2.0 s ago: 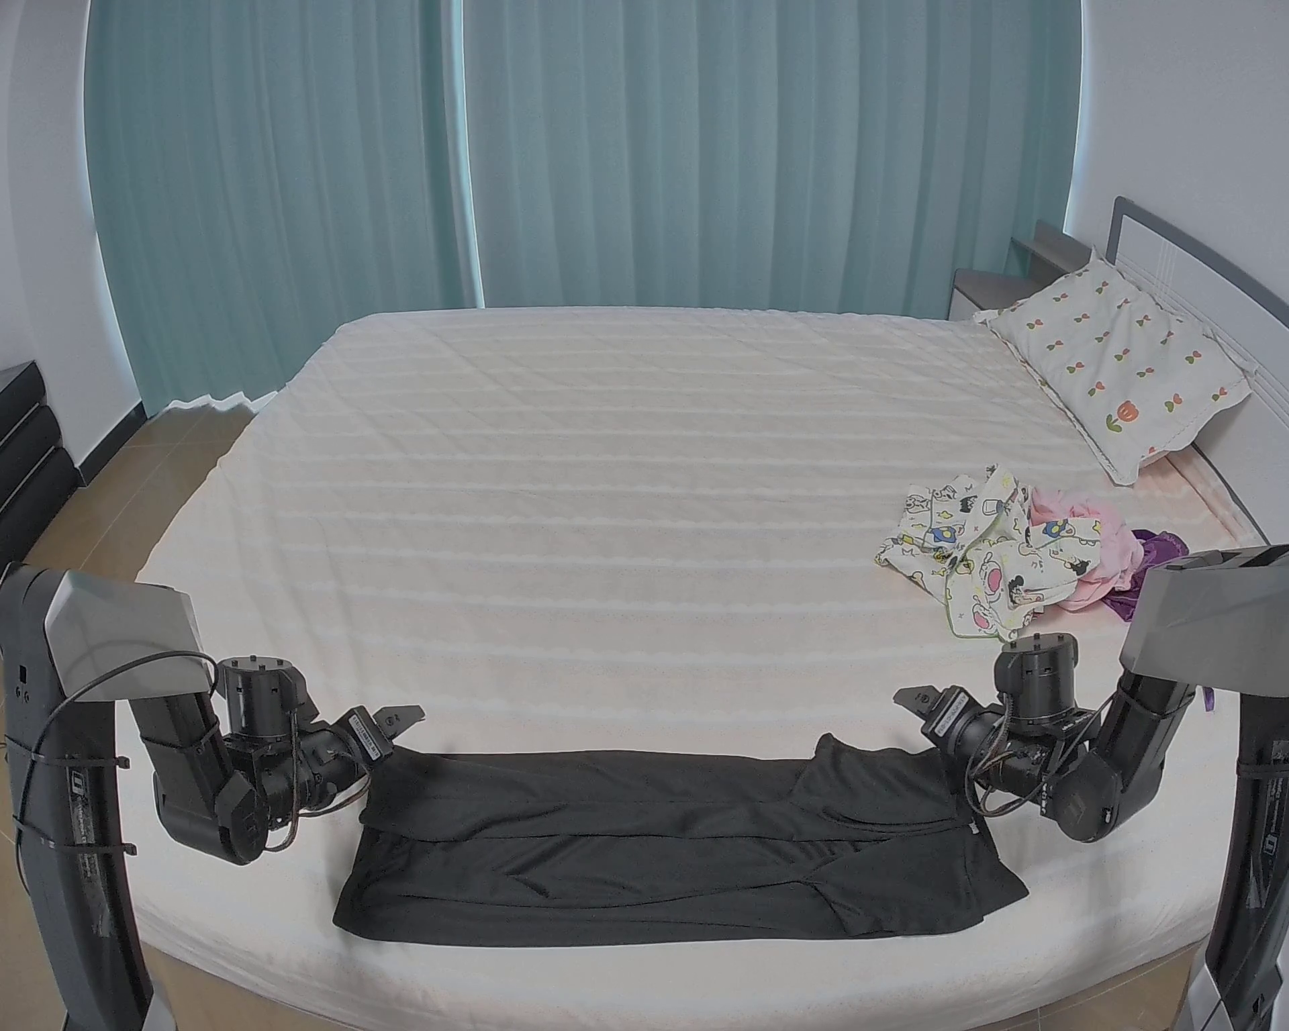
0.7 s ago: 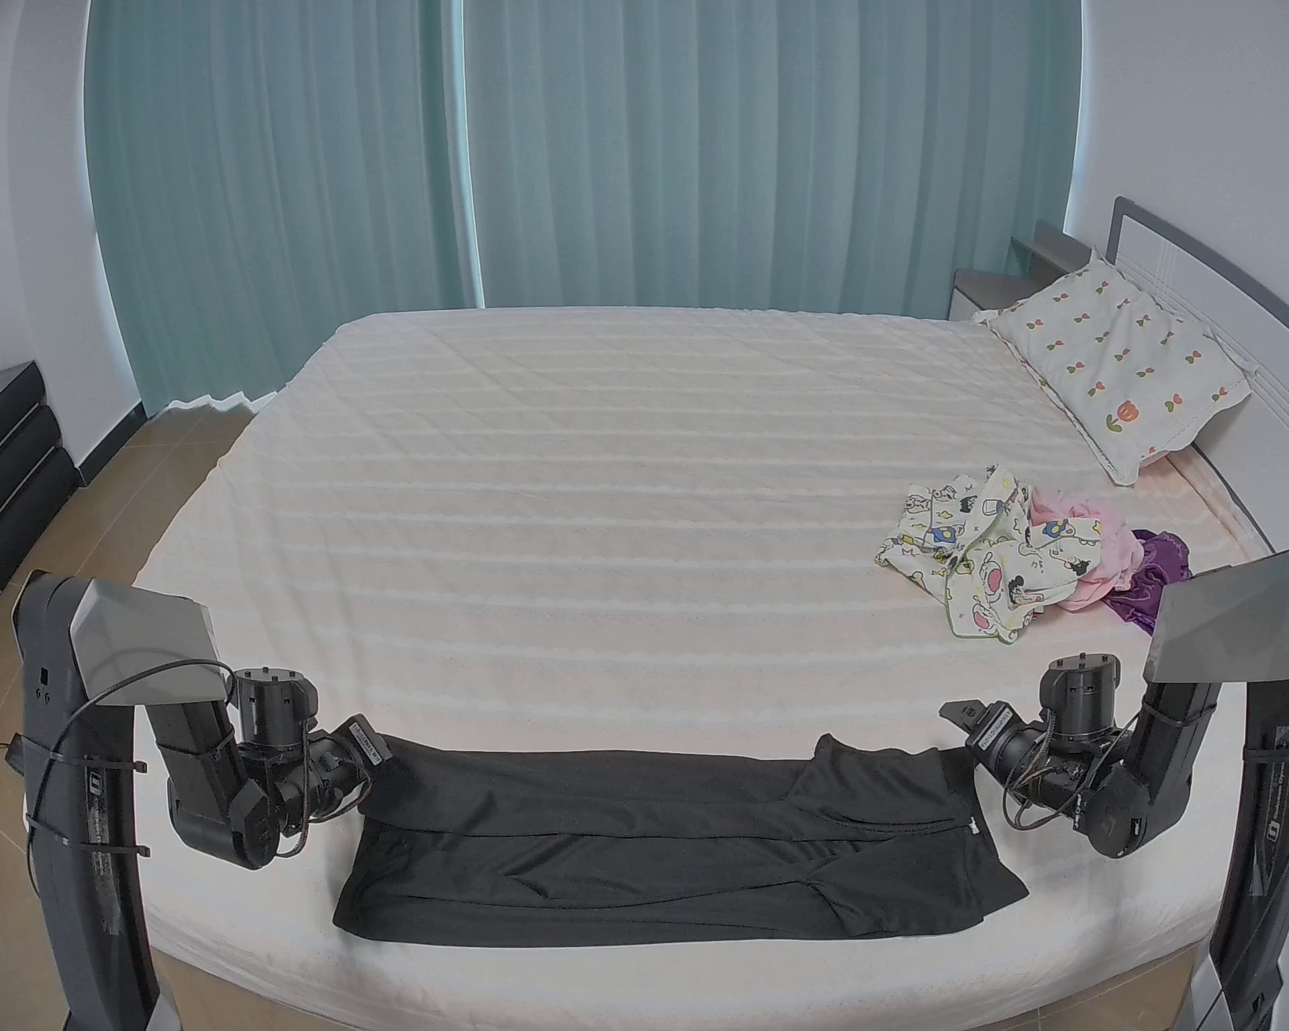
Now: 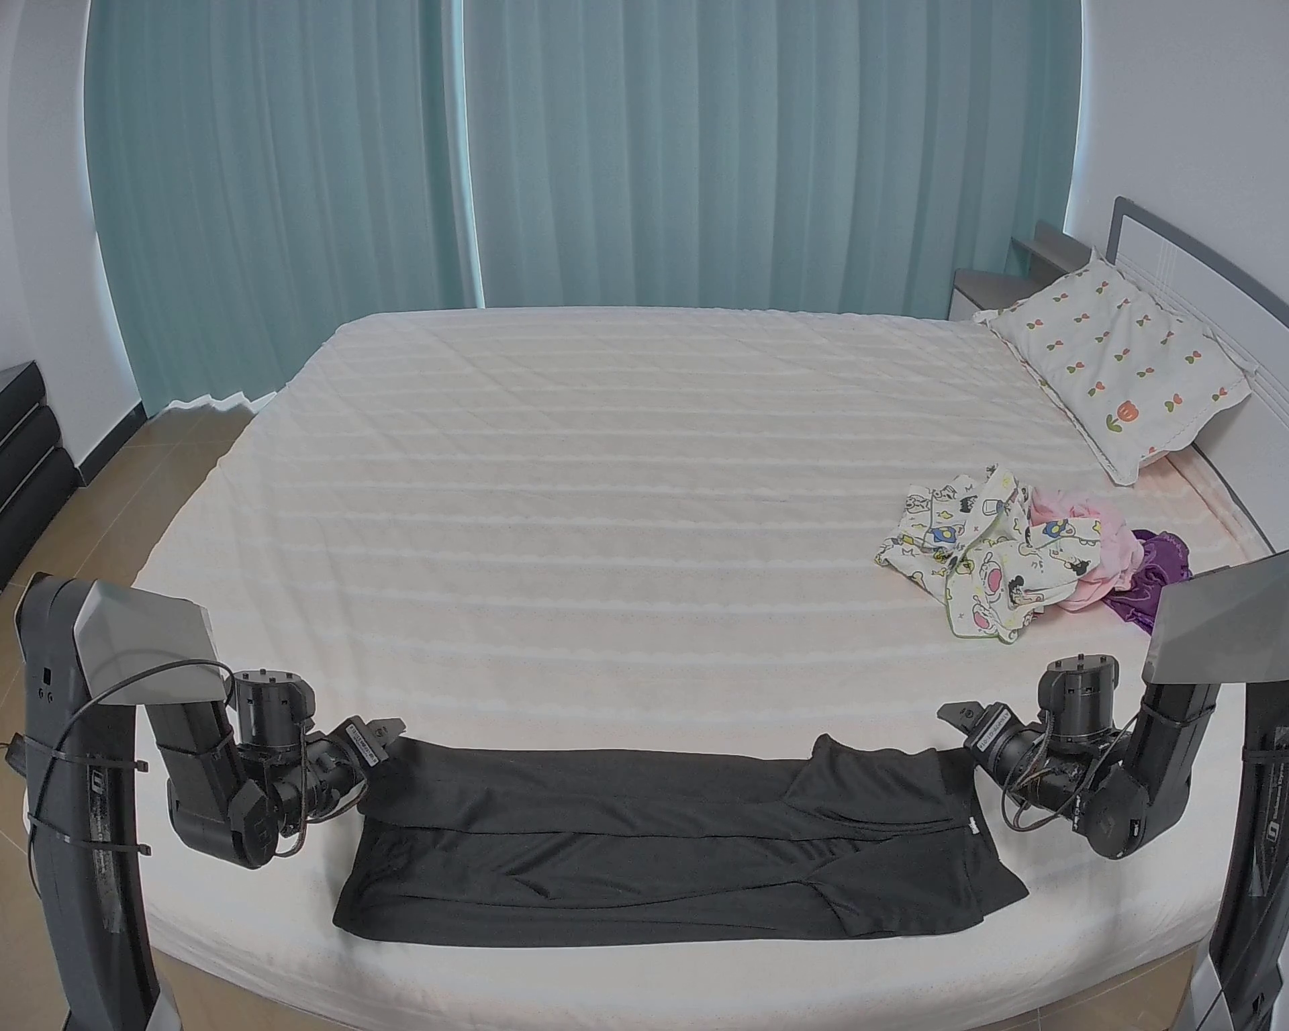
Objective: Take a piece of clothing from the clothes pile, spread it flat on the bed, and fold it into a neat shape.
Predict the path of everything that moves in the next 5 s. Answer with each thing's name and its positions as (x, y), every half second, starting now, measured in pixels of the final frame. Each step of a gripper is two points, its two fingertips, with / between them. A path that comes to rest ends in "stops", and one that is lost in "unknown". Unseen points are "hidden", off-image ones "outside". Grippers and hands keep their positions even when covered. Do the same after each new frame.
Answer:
black garment: (675, 844) (675, 844) (675, 844) (675, 844) (675, 844) (675, 844) (675, 844) (675, 844) (675, 844) (673, 846) (648, 846)
robot's left gripper: (351, 762)/(398, 725) (317, 771)/(380, 732) (328, 810)/(399, 788) (365, 812)/(441, 808) (376, 823)/(454, 822) (334, 831)/(410, 827) (331, 796)/(410, 789) (359, 809)/(437, 806) (369, 817)/(447, 818) (404, 826)/(411, 826) (365, 808)/(372, 808)
robot's right gripper: (945, 710)/(993, 764) (943, 715)/(992, 768) (936, 722)/(986, 775) (936, 722)/(985, 775) (933, 726)/(983, 778) stops

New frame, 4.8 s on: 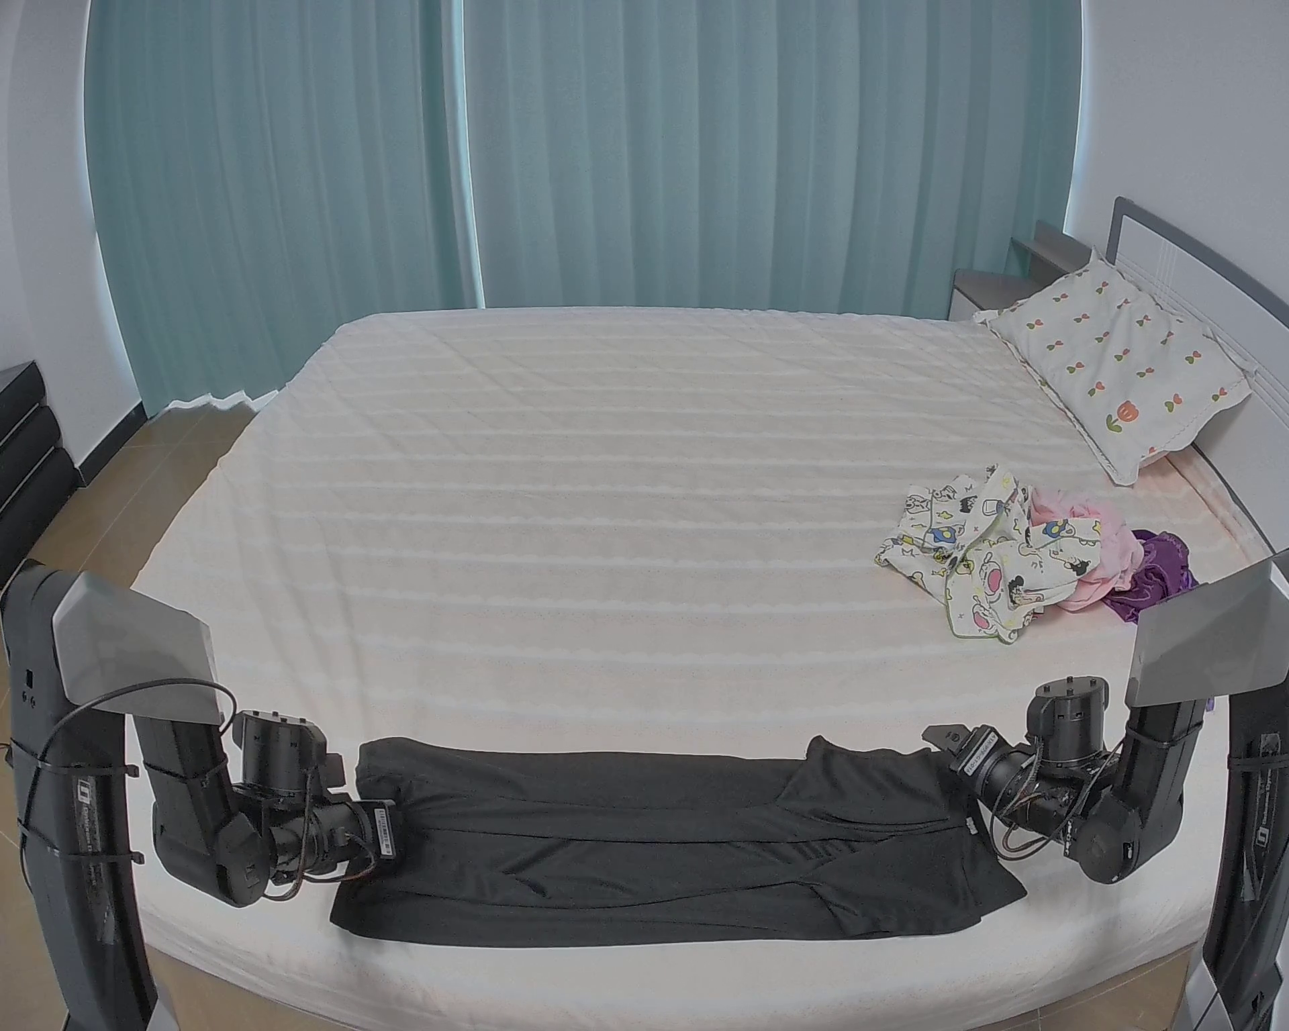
black garment: (669, 846) (617, 847) (590, 849) (608, 851) (611, 853) (566, 857) (514, 863) (507, 867) (510, 860) (513, 838) (535, 836)
robot's left gripper: (388, 816)/(395, 816) (314, 782)/(320, 781) (277, 760)/(283, 758) (380, 772)/(388, 770) (486, 778)/(496, 777) (544, 791)/(554, 791) (574, 793)/(584, 792) (557, 809)/(649, 798) (554, 833)/(665, 806) (495, 882)/(596, 839) (473, 880)/(557, 827)
robot's right gripper: (929, 732)/(979, 782) (929, 733)/(978, 784) (928, 732)/(978, 783) (926, 733)/(976, 784) (926, 733)/(975, 784) (925, 734)/(974, 784) (921, 738)/(971, 788) (920, 739)/(971, 788) (919, 740)/(970, 790) (898, 745)/(950, 794) (879, 750)/(934, 797)

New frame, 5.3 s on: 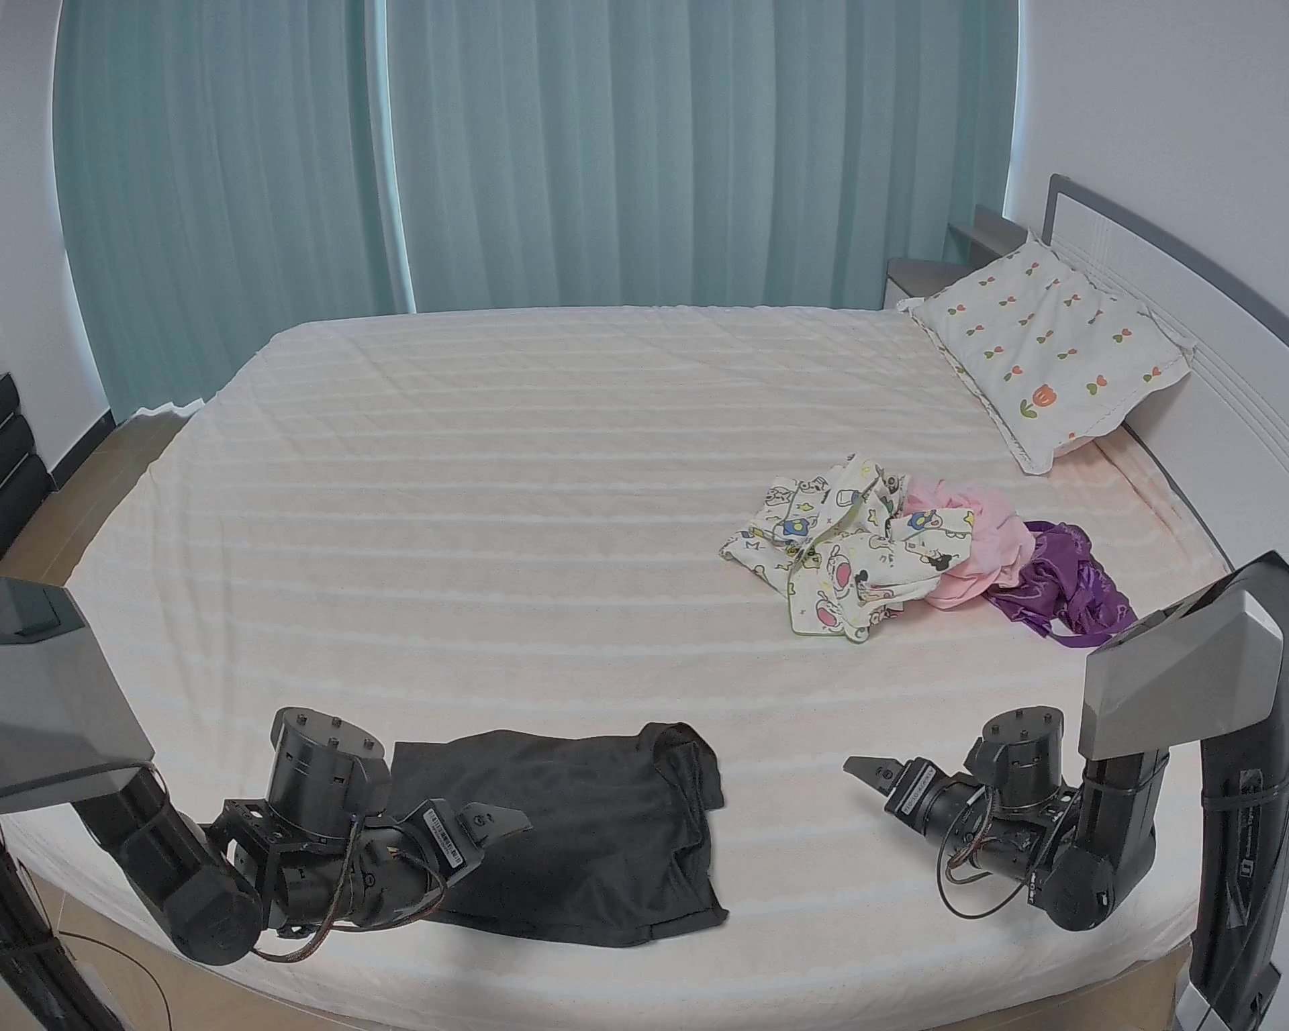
black garment: (550, 836) (645, 835) (711, 833) (722, 828) (720, 823) (726, 828) (732, 828) (733, 828) stops
robot's right gripper: (853, 760)/(909, 804) (841, 787)/(900, 827) (842, 842)/(906, 872) (835, 829)/(899, 857) (866, 852)/(873, 854) (916, 880)/(919, 880) (888, 846)/(953, 858) (836, 712)/(896, 741) (792, 711)/(851, 739) (871, 707)/(874, 709) (885, 710)/(888, 712)

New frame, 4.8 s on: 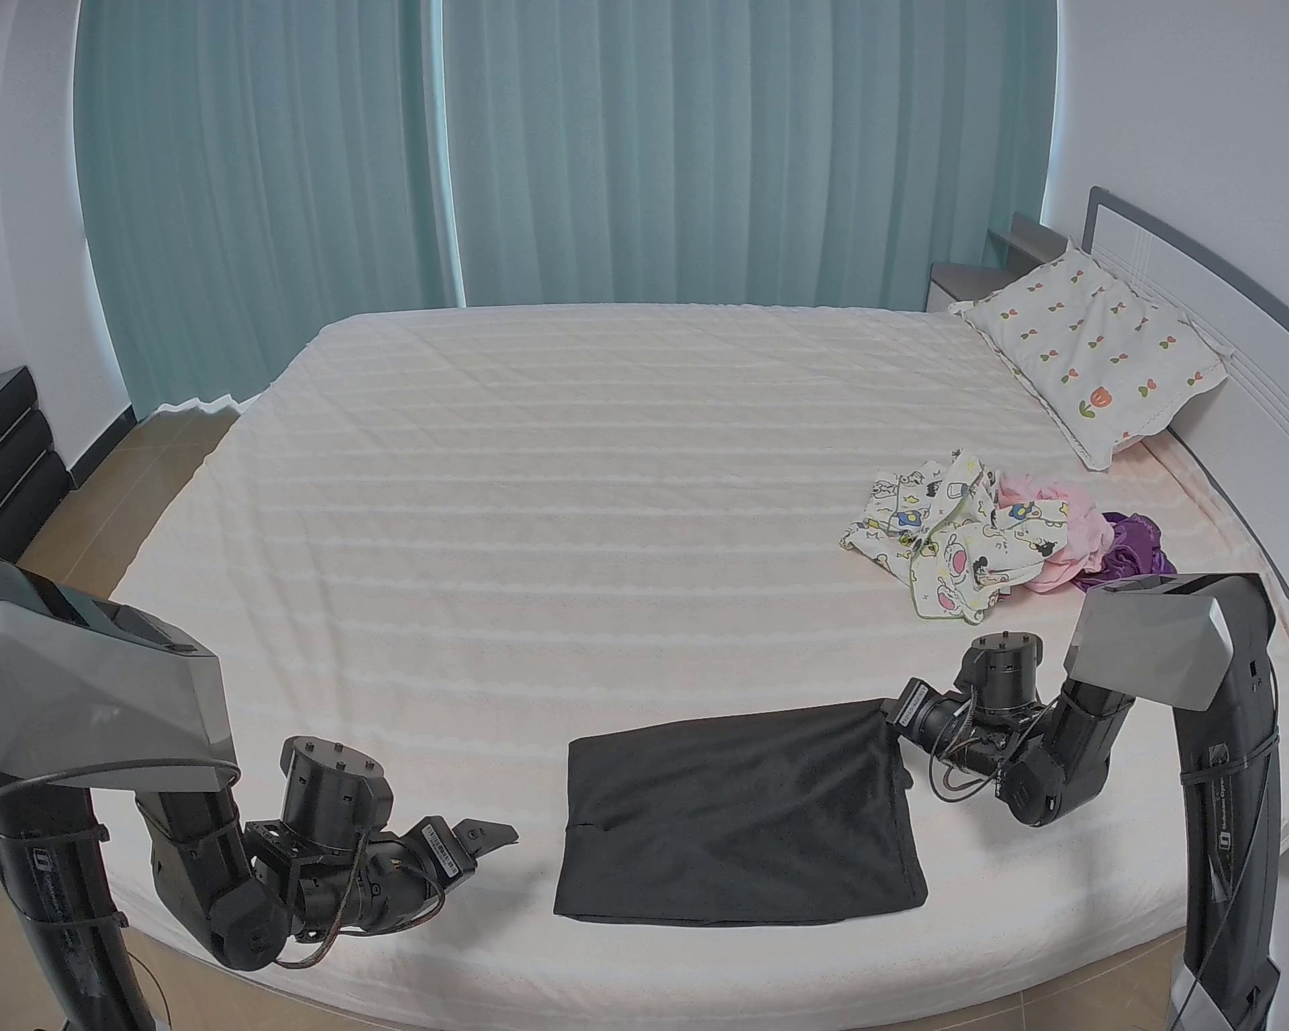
robot's right gripper: (886, 703)/(889, 705) (872, 701)/(907, 727) (881, 764)/(939, 801) (871, 856)/(933, 874) (921, 901)/(924, 902) (932, 909)/(936, 909) (901, 876)/(966, 889) (854, 816)/(917, 833) (820, 827)/(882, 831) (845, 834)/(851, 835) (852, 833)/(857, 834)

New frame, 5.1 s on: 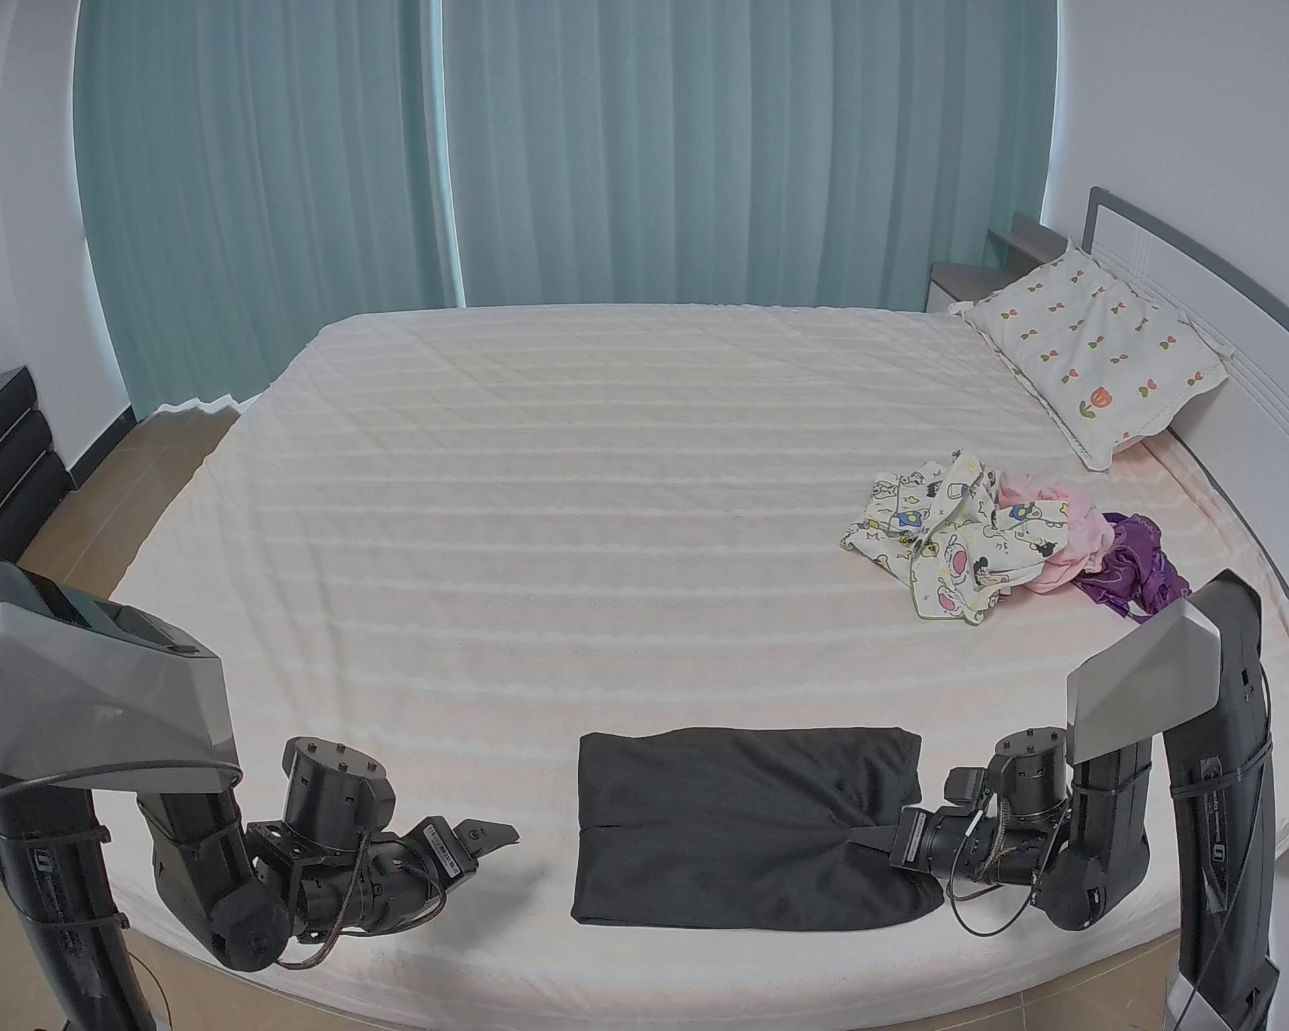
robot's right gripper: (853, 832)/(859, 833) (862, 829)/(868, 831) (877, 833)/(882, 835) (882, 834)/(887, 836) (880, 834)/(886, 835) (869, 807)/(924, 829) (862, 767)/(903, 793) (900, 756)/(903, 758) (911, 729)/(936, 754) (907, 788)/(961, 815) (906, 862)/(964, 884)

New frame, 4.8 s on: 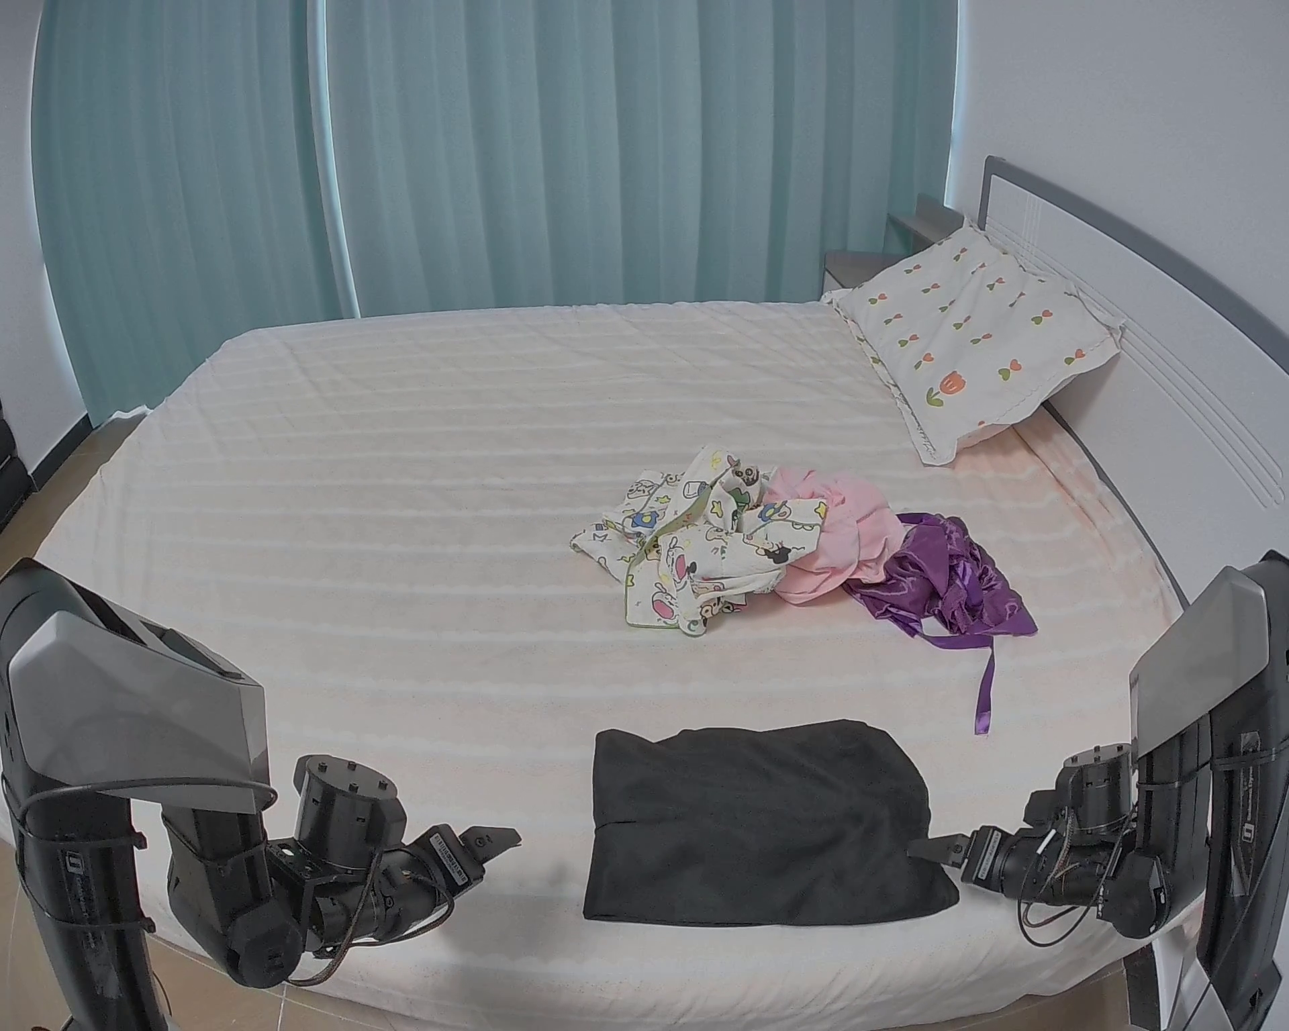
robot's left gripper: (444, 886)/(513, 837) (445, 886)/(514, 837) (444, 886)/(514, 837) (444, 886)/(514, 837) (445, 886)/(514, 837) (444, 885)/(513, 836) (443, 886)/(513, 837) (443, 886)/(513, 837) (444, 882)/(513, 832) (393, 801)/(467, 760) (232, 764)/(308, 737)
robot's right gripper: (913, 846)/(970, 871) (925, 879)/(934, 882) (958, 876)/(961, 877) (970, 885)/(974, 885) (936, 814)/(988, 843) (875, 725)/(923, 763) (895, 723)/(898, 725) (914, 708)/(917, 711) (916, 668)/(959, 715) (1009, 612)/(1054, 662) (1140, 636)/(1182, 670)

